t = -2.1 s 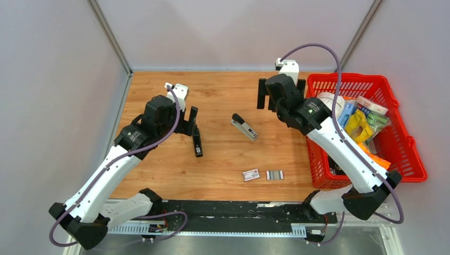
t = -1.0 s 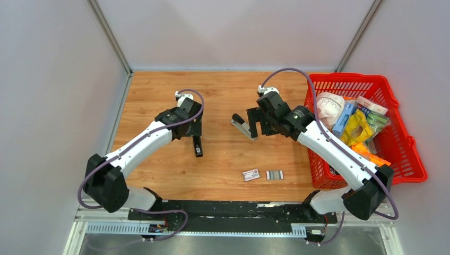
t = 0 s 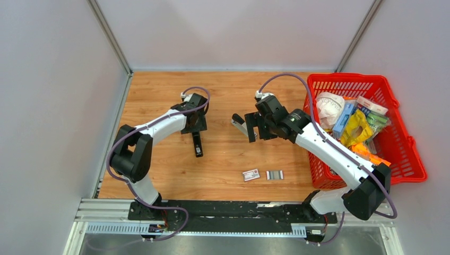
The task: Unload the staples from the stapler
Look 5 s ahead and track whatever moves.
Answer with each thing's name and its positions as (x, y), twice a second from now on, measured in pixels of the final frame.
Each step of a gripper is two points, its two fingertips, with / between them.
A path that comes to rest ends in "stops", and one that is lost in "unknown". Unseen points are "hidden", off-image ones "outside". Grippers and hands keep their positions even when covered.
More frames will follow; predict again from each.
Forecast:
black stapler: (197, 141) (197, 141) (201, 142) (208, 145) (218, 154) (219, 161) (220, 165) (220, 166) (219, 167) (218, 167) (217, 163)
robot's left gripper: (188, 131)/(201, 129) (193, 131)/(199, 130) (196, 132)/(201, 131) (207, 135)/(212, 137) (218, 144)/(221, 147) (221, 150)/(221, 154) (221, 156)/(220, 160) (221, 156)/(220, 161) (221, 158)/(219, 162) (222, 155)/(221, 160) (220, 148)/(220, 153)
robot's right gripper: (251, 137)/(272, 132) (250, 137)/(272, 132) (250, 137)/(272, 132) (251, 137)/(272, 132) (242, 143)/(259, 133) (232, 157)/(240, 143) (228, 156)/(232, 145) (227, 159)/(230, 151) (227, 160)/(228, 159) (231, 161)/(231, 160) (235, 165)/(235, 164)

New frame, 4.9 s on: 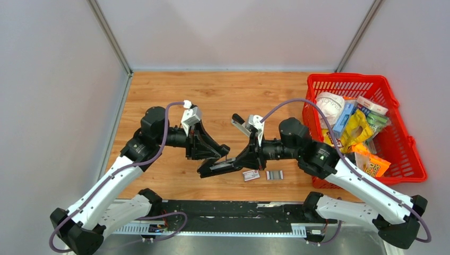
black stapler: (217, 163) (217, 163) (215, 159) (214, 153) (214, 152) (215, 151) (216, 150) (215, 149) (209, 147) (206, 143) (203, 144)
robot's left gripper: (221, 149)/(221, 154) (221, 146)/(221, 152) (219, 143)/(220, 147) (217, 139)/(219, 143) (217, 138)/(219, 142) (217, 137)/(219, 140) (217, 134)/(220, 138) (215, 130)/(218, 134) (211, 125)/(214, 127) (207, 116)/(211, 117) (204, 114)/(208, 115)
robot's right gripper: (234, 163)/(234, 162) (237, 169)/(237, 168) (233, 162)/(235, 159) (234, 149)/(236, 146) (231, 140)/(231, 140) (227, 138)/(227, 138) (228, 140)/(228, 140) (229, 145)/(229, 145) (222, 148)/(222, 148) (213, 157)/(213, 157) (207, 156)/(207, 156)

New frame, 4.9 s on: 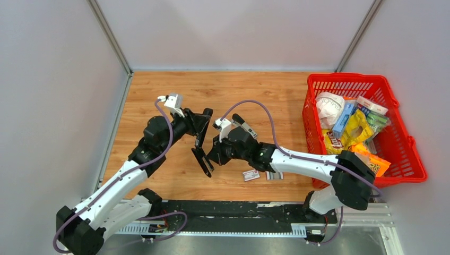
black stapler: (203, 144) (200, 146) (198, 150) (199, 148) (200, 141) (202, 134) (204, 132) (207, 133) (209, 132) (212, 131) (219, 134)
robot's left gripper: (204, 114)/(208, 116) (201, 115)/(206, 116) (197, 122)/(202, 121) (195, 122)/(200, 121) (191, 116)/(197, 116) (191, 115)/(196, 115) (192, 114)/(197, 114) (193, 117)/(198, 117) (198, 120)/(203, 121) (204, 123)/(208, 123) (214, 124)/(217, 126)
robot's right gripper: (207, 156)/(207, 156) (205, 160)/(205, 160) (202, 163)/(202, 163) (202, 164)/(202, 164) (208, 160)/(208, 160) (220, 150)/(220, 150) (220, 154)/(220, 154) (221, 147)/(222, 147) (222, 138)/(222, 138) (222, 128)/(222, 128) (233, 126)/(233, 126)

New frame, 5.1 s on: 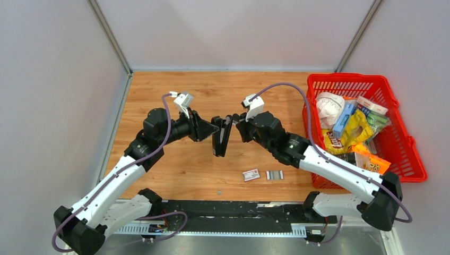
black stapler: (221, 135) (203, 132) (198, 138) (202, 144) (207, 142) (205, 139) (202, 131) stops
robot's left gripper: (214, 125)/(217, 127) (200, 123)/(205, 124) (196, 128)/(201, 129) (201, 137)/(206, 138) (207, 131)/(212, 132) (205, 127)/(209, 128) (201, 117)/(205, 118) (197, 116)/(206, 117) (198, 112)/(210, 113) (218, 118)/(233, 117) (229, 122)/(244, 116)
robot's right gripper: (237, 125)/(237, 125) (245, 130)/(245, 130) (244, 133)/(244, 133) (243, 135)/(244, 135) (244, 136)/(244, 136) (244, 136)/(244, 136) (245, 137)/(246, 136) (243, 138)/(248, 136) (244, 138)/(256, 133) (254, 133)/(273, 128) (259, 133)/(278, 129)

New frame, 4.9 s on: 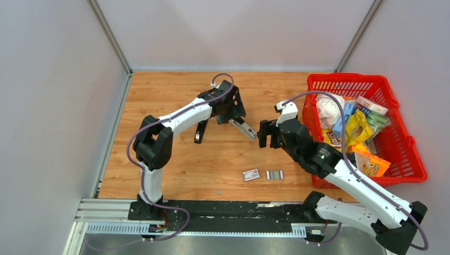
grey and black stapler: (244, 127) (244, 127) (244, 127) (244, 127) (241, 130) (233, 135) (221, 142) (216, 145) (214, 148) stops
robot's left gripper: (229, 121)/(244, 116) (232, 125)/(246, 117) (232, 128)/(245, 119) (235, 125)/(244, 119) (236, 124)/(241, 121) (234, 129)/(239, 128) (220, 133)/(225, 135) (213, 136)/(218, 139) (218, 141)/(223, 146) stops
robot's right gripper: (258, 133)/(278, 129) (259, 138)/(278, 133) (259, 139)/(278, 134) (260, 141)/(278, 136) (259, 142)/(278, 137) (258, 143)/(276, 138) (255, 144)/(272, 139) stops

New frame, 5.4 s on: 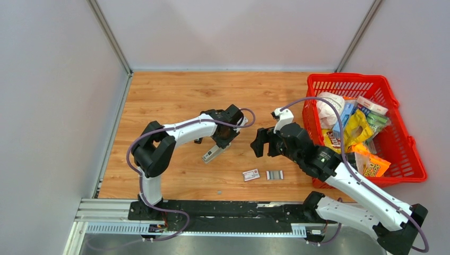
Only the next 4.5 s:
grey and black stapler: (217, 151) (223, 149) (233, 154) (233, 162) (231, 165) (227, 165) stops
robot's left gripper: (219, 143)/(223, 147) (223, 143)/(226, 147) (231, 148)/(233, 153) (230, 156)/(231, 161) (230, 158)/(230, 164) (230, 157)/(230, 163) (232, 154)/(232, 160) (232, 152)/(233, 158) stops
robot's right gripper: (252, 144)/(270, 140) (253, 145)/(272, 139) (249, 142)/(260, 133) (244, 147)/(244, 147) (243, 154)/(243, 154) (247, 165)/(247, 165) (248, 164)/(248, 163) (246, 152)/(246, 152) (241, 151)/(241, 151) (239, 155)/(239, 155)

